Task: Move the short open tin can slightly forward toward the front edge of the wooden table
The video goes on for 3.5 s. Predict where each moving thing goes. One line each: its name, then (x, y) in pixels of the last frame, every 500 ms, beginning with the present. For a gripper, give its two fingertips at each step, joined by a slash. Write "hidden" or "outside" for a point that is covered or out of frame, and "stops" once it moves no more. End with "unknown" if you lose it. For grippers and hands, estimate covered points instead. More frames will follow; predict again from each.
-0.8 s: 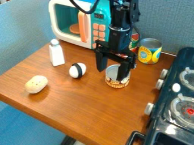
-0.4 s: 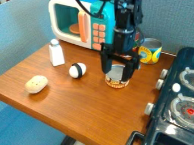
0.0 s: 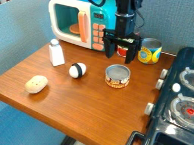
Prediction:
short mushroom tin can: (118, 76) (118, 76) (117, 77) (117, 77) (116, 78) (114, 83) (111, 89) (110, 91)
black robot gripper: (109, 58)/(127, 63) (111, 58)/(128, 64) (110, 60)/(127, 66) (106, 66)/(123, 72) (101, 71)/(118, 78) (93, 80)/(112, 87) (86, 88)/(105, 97) (83, 88)/(103, 97)

